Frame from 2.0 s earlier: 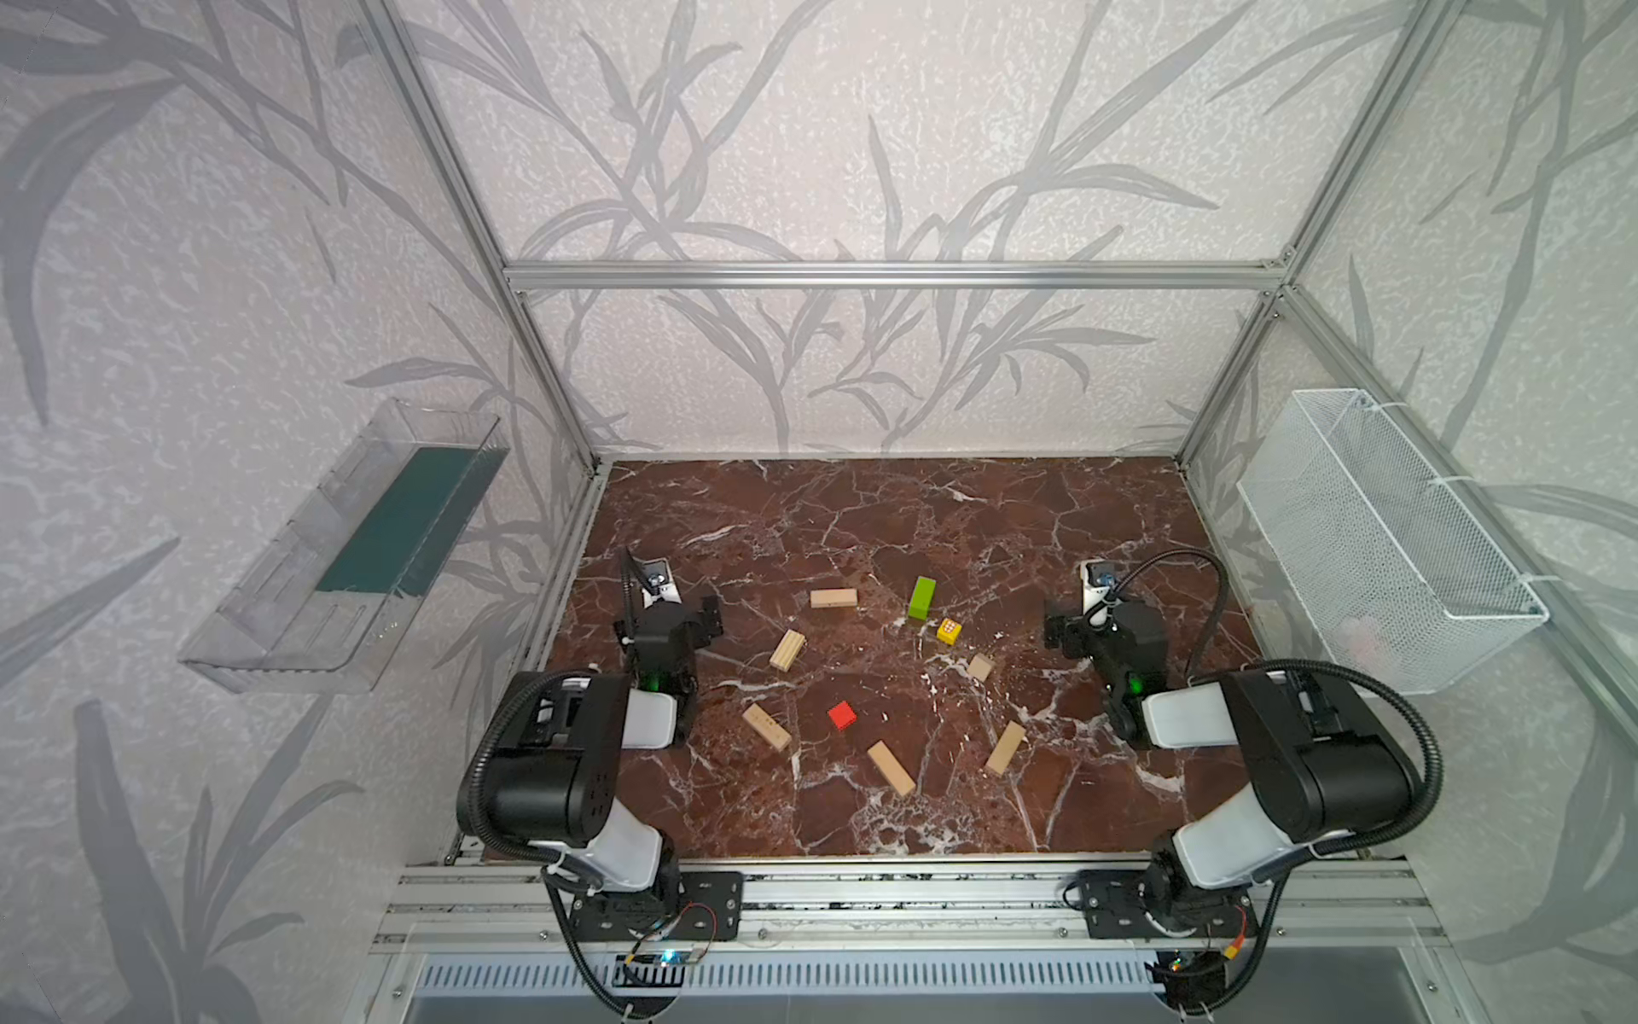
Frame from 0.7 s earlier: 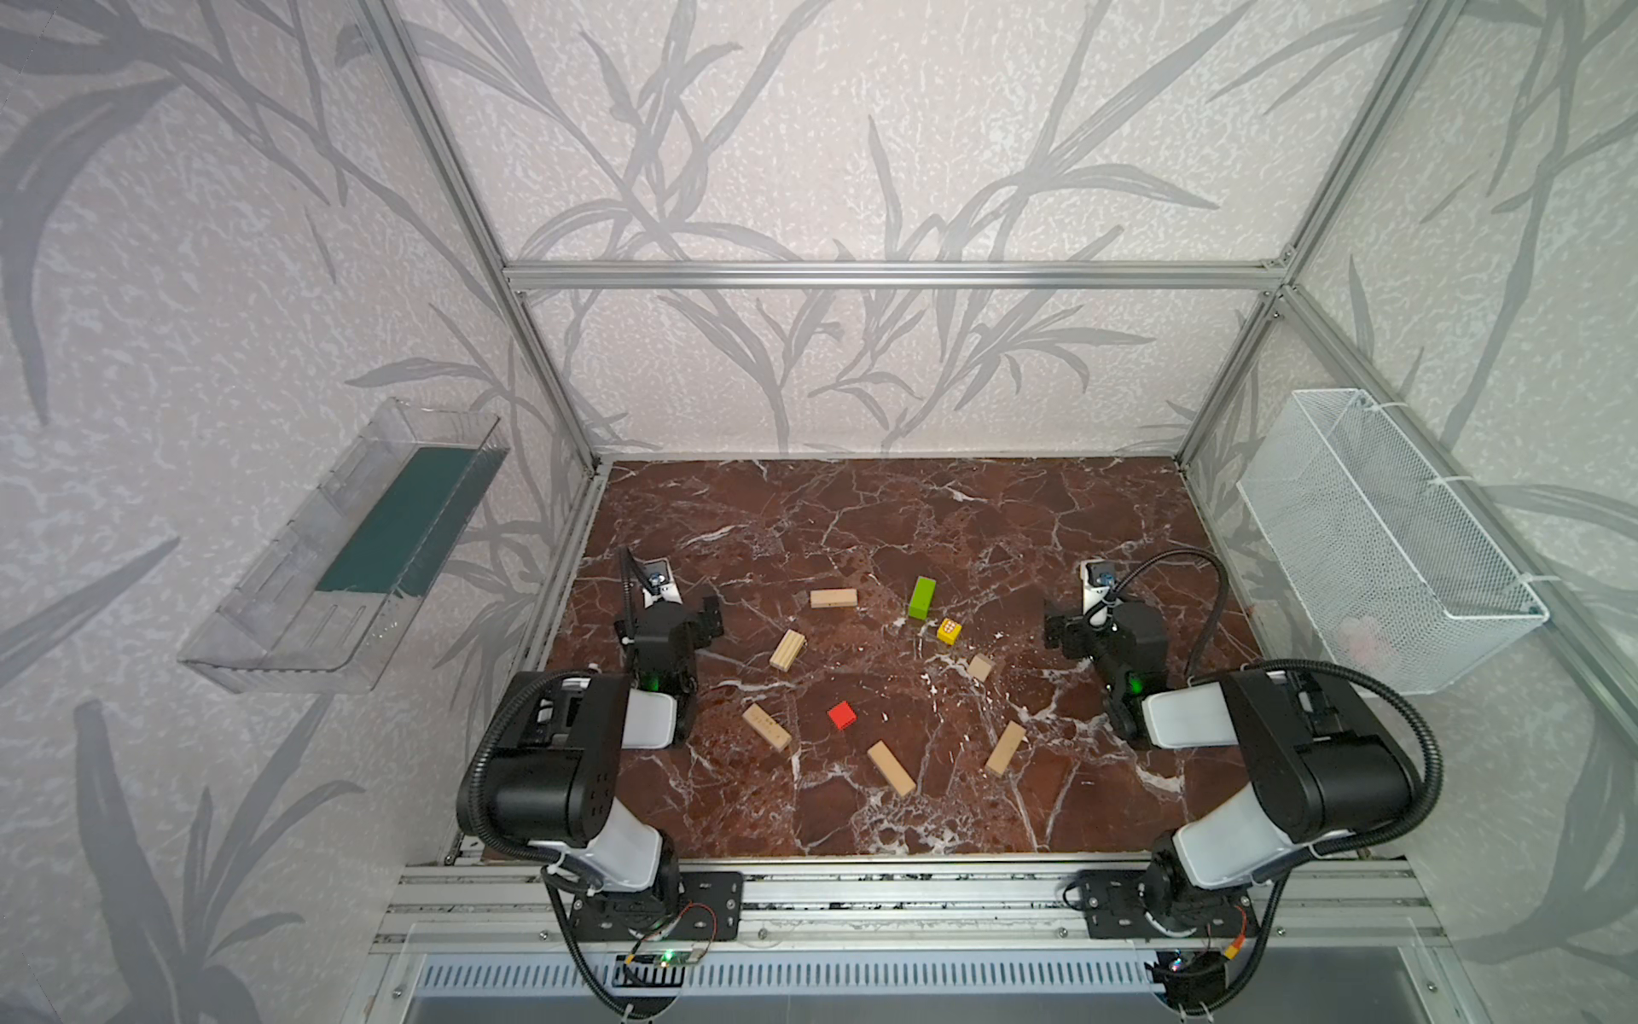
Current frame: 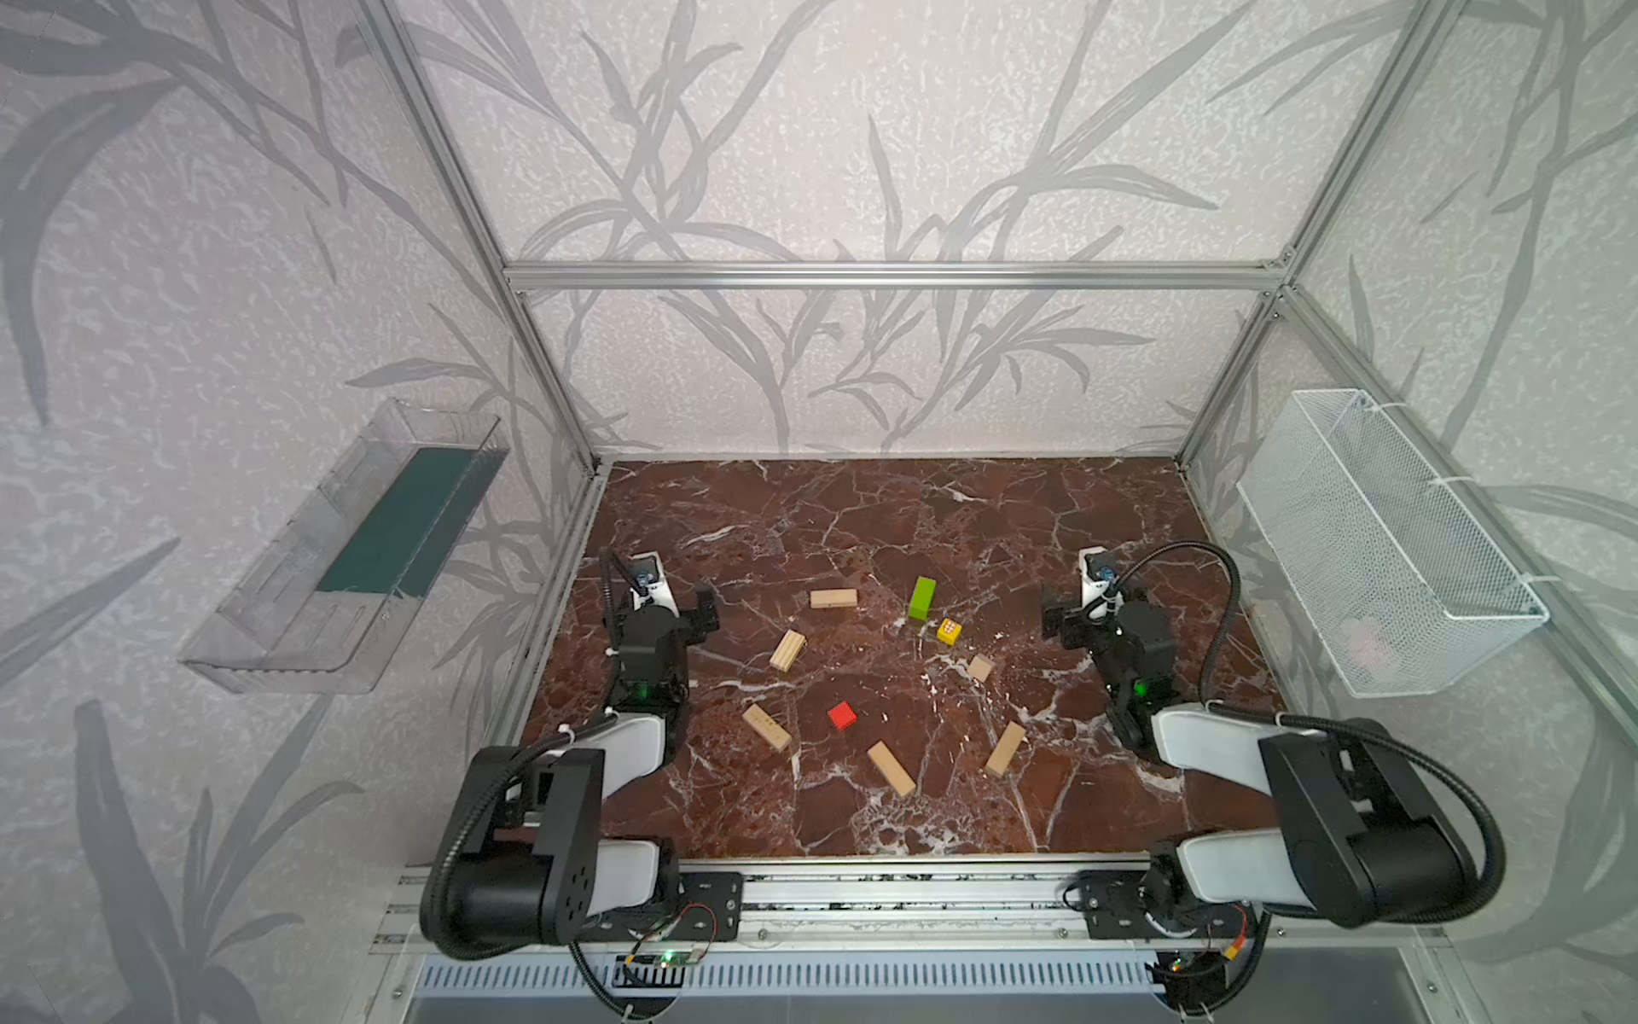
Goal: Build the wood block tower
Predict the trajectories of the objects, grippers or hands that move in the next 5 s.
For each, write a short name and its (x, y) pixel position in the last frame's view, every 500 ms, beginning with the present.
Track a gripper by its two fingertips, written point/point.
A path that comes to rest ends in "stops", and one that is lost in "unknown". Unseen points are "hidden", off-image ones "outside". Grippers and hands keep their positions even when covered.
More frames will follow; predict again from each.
plain wooden block: (832, 596) (832, 596) (832, 596) (832, 596) hidden hidden hidden hidden hidden hidden (839, 645)
robot's left gripper: (629, 592)/(694, 579) (634, 569)/(694, 544) (673, 600)/(715, 559) (768, 617)/(815, 584) (796, 632)/(842, 603) (815, 622)/(856, 594) (827, 608)/(864, 583) (830, 592)/(855, 579) (831, 596)/(846, 592) (835, 605)/(845, 603) (842, 645)/(853, 644)
robot's right gripper: (1045, 584)/(1111, 573) (1044, 580)/(1106, 580) (1016, 597)/(1068, 606) (957, 657)/(1013, 643) (927, 665)/(979, 639) (929, 654)/(983, 628) (931, 653)/(985, 627) (932, 652)/(986, 626) (932, 652)/(986, 625) (931, 652)/(986, 624) (943, 664)/(997, 643)

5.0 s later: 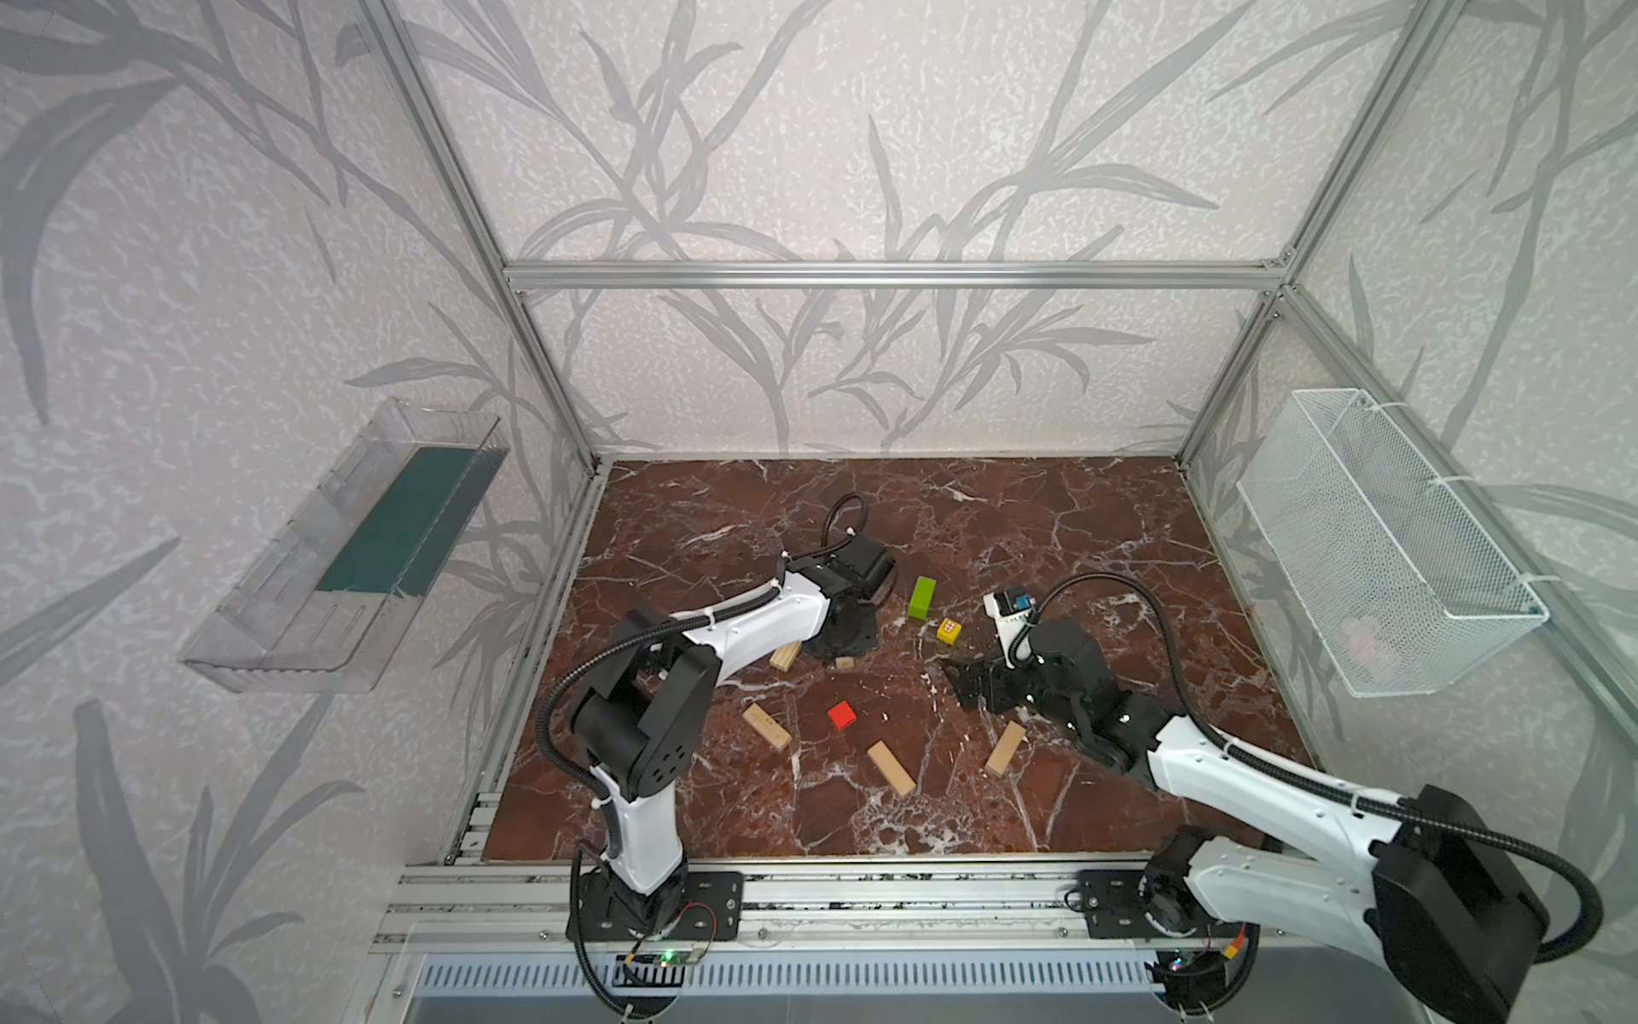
plain wooden block: (839, 645) (870, 666) hidden hidden hidden hidden (875, 668) hidden (875, 668) stops
robot's left gripper: (842, 645)/(853, 644) (870, 665)/(881, 665) (876, 668)/(887, 668) (878, 670)/(890, 670) (867, 670)/(889, 671) (866, 670)/(887, 670) (854, 660)/(897, 662) (820, 659)/(884, 662) (791, 688)/(856, 691) (773, 709)/(837, 707) (760, 710)/(825, 704)
robot's right gripper: (943, 664)/(997, 643) (950, 694)/(1002, 669) (949, 695)/(1000, 666) (950, 693)/(1002, 665) (951, 692)/(1003, 665) (951, 692)/(1003, 665) (958, 686)/(1013, 663) (961, 687)/(1021, 667) (933, 773)/(987, 731) (888, 807)/(930, 764) (874, 794)/(908, 762)

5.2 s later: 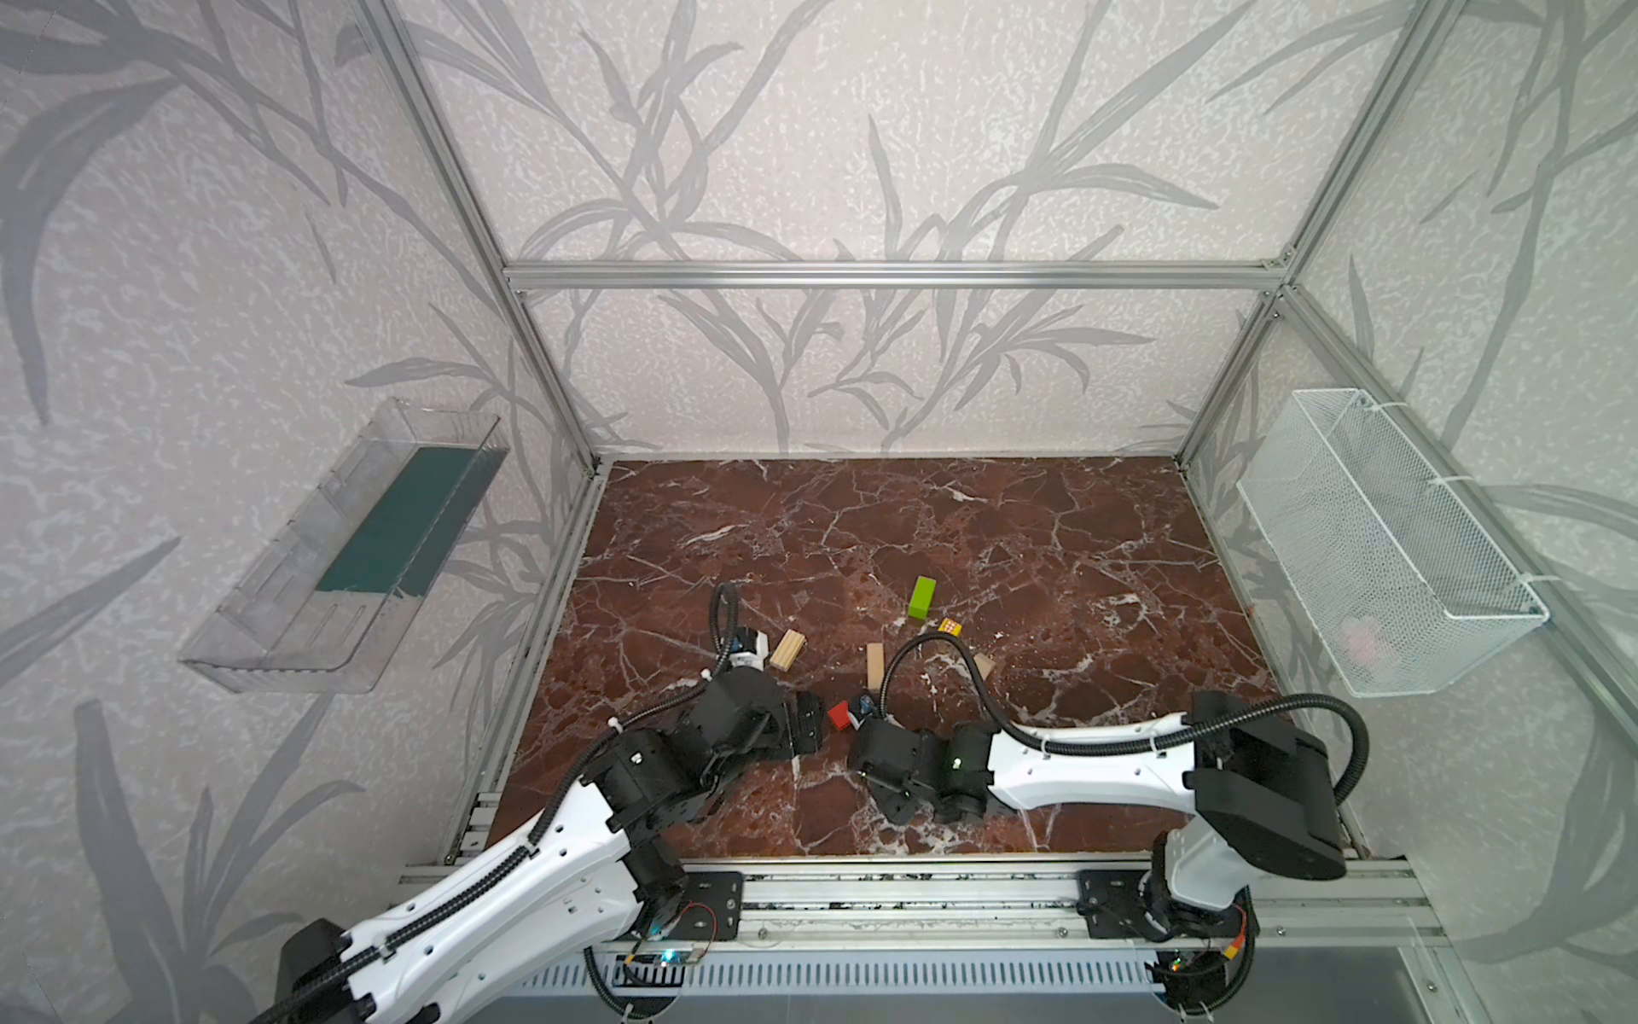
robot's left gripper: (758, 710)/(823, 704) (756, 711)/(821, 706) (756, 712)/(821, 706) (758, 711)/(823, 705) (765, 702)/(830, 694) (763, 694)/(827, 682) (760, 689)/(822, 673) (762, 689)/(824, 673) (767, 690)/(828, 675) (785, 687)/(844, 673) (795, 682)/(853, 668)
robot's right gripper: (873, 784)/(904, 757) (876, 778)/(903, 757) (879, 772)/(898, 758) (888, 752)/(904, 742) (915, 706)/(933, 700) (906, 674)/(923, 672) (902, 666)/(919, 666) (895, 664)/(916, 664) (901, 652)/(932, 653) (912, 666)/(935, 669) (906, 676)/(920, 678)

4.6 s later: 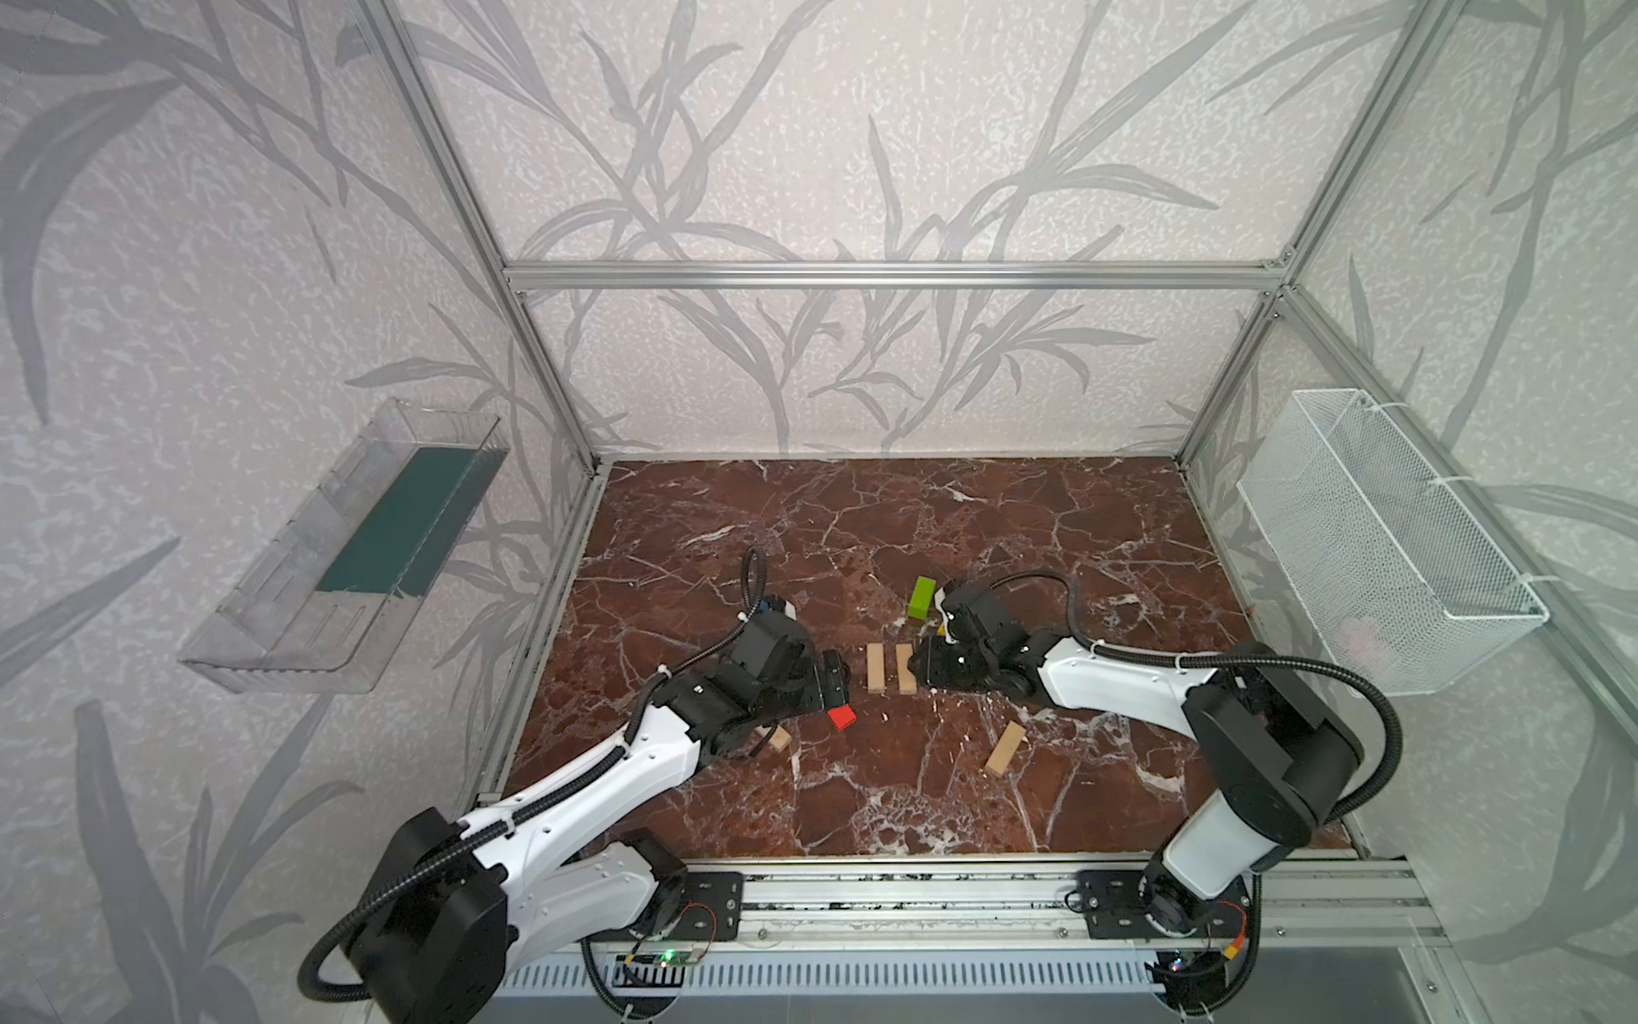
robot's right gripper: (907, 665)/(927, 668) (905, 674)/(917, 676) (903, 671)/(911, 673) (899, 670)/(907, 673) (894, 674)/(903, 676) (889, 674)/(898, 676) (894, 674)/(905, 676) (890, 704)/(900, 705) stops

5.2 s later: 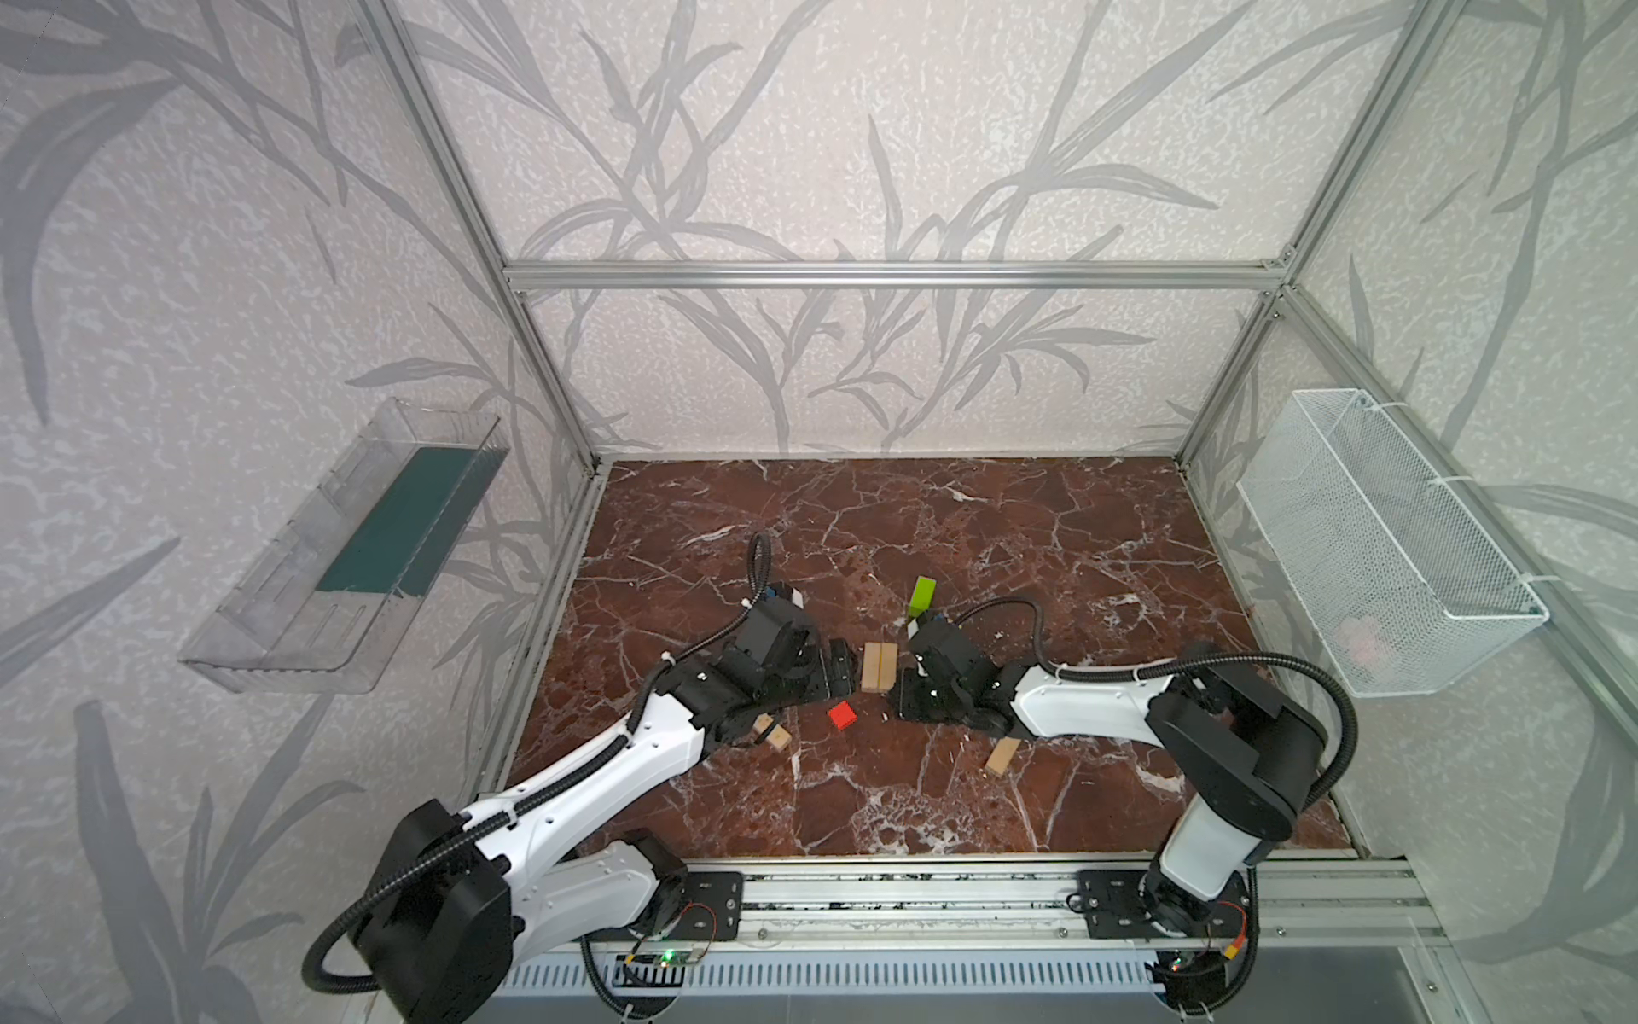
robot's left gripper: (796, 674)/(855, 662) (776, 694)/(837, 684) (730, 736)/(793, 719) (729, 759)/(785, 739) (744, 739)/(789, 720) (757, 732)/(788, 717) (761, 730)/(777, 721) (775, 718)/(787, 713) (804, 668)/(816, 667) (846, 642)/(858, 643) (870, 645)/(881, 646)
robot's right gripper: (887, 697)/(895, 698) (908, 662)/(925, 660) (903, 711)/(928, 690) (883, 725)/(912, 688) (883, 717)/(916, 678) (883, 714)/(917, 675) (884, 713)/(918, 674) (886, 712)/(925, 670) (907, 694)/(951, 658) (916, 686)/(961, 653) (925, 678)/(971, 649)

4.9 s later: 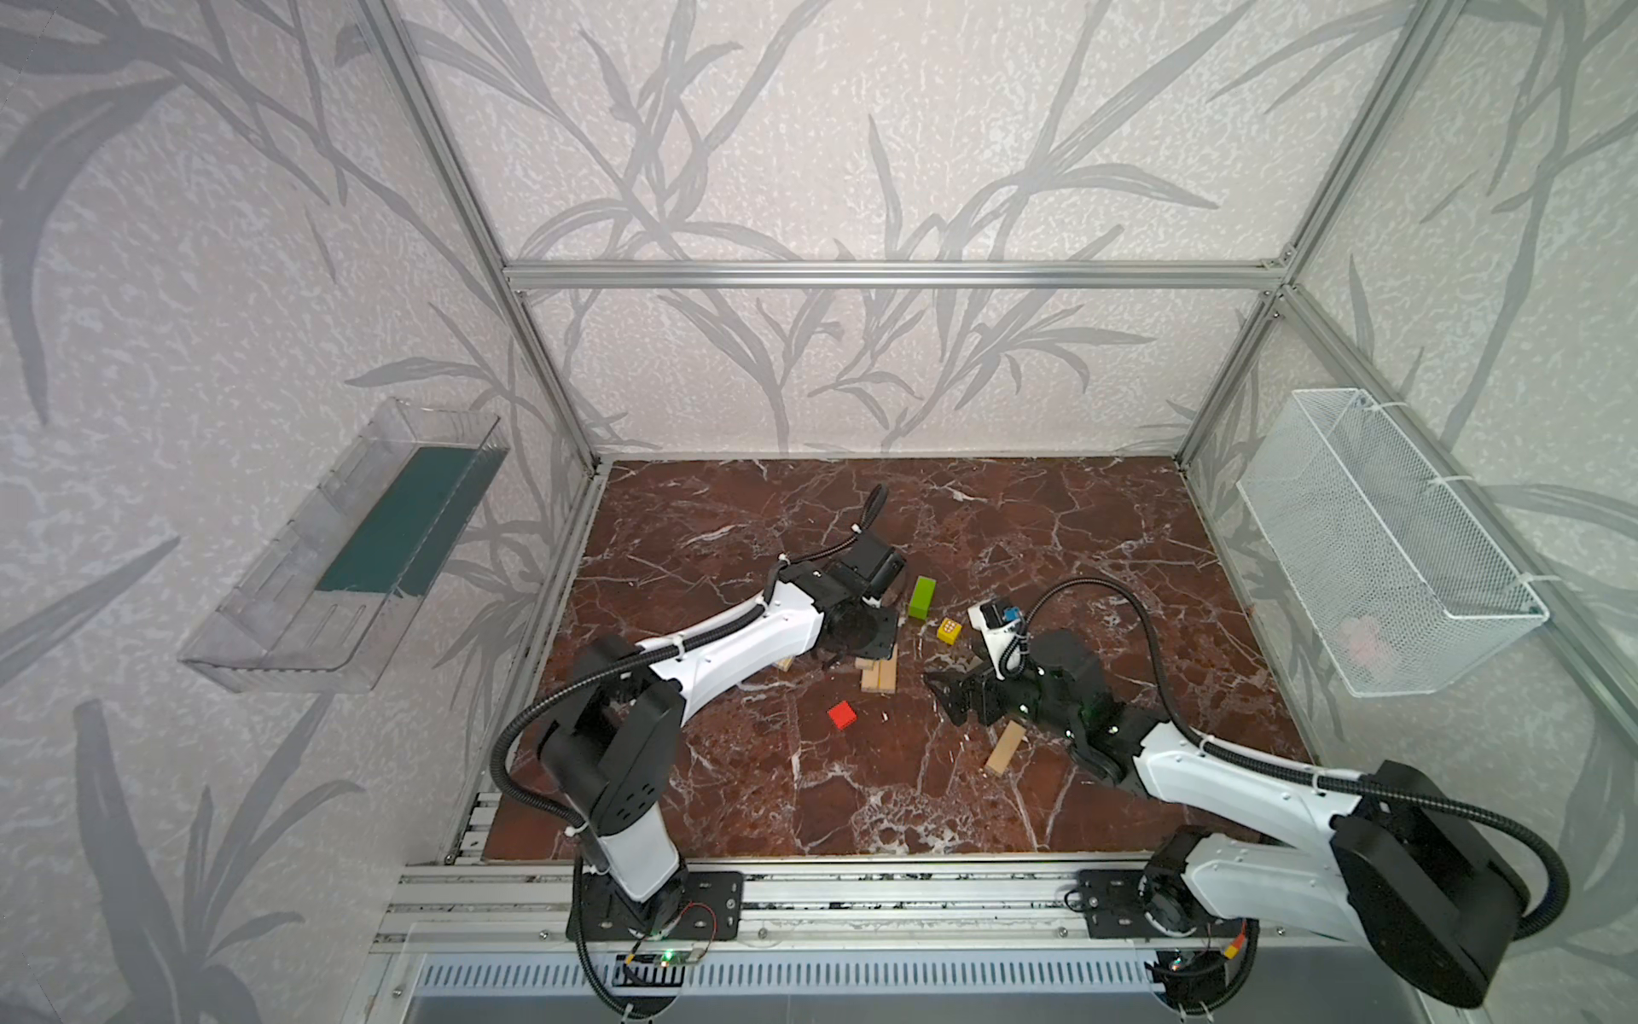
robot's left gripper: (869, 641)/(880, 642) (874, 655)/(885, 655) (873, 655)/(884, 655) (871, 660)/(882, 660) (871, 660)/(882, 660) (870, 661)/(881, 662) (870, 660)/(881, 661) (865, 661)/(882, 662) (861, 661)/(887, 662) (859, 637)/(896, 637) (842, 678)/(888, 680)
robot's right gripper: (924, 678)/(970, 649) (925, 678)/(972, 649) (925, 677)/(972, 649) (927, 675)/(973, 647) (927, 675)/(973, 647) (927, 674)/(973, 647) (927, 674)/(974, 647) (927, 674)/(974, 647) (927, 674)/(974, 647) (939, 674)/(989, 651) (982, 681)/(1044, 673)

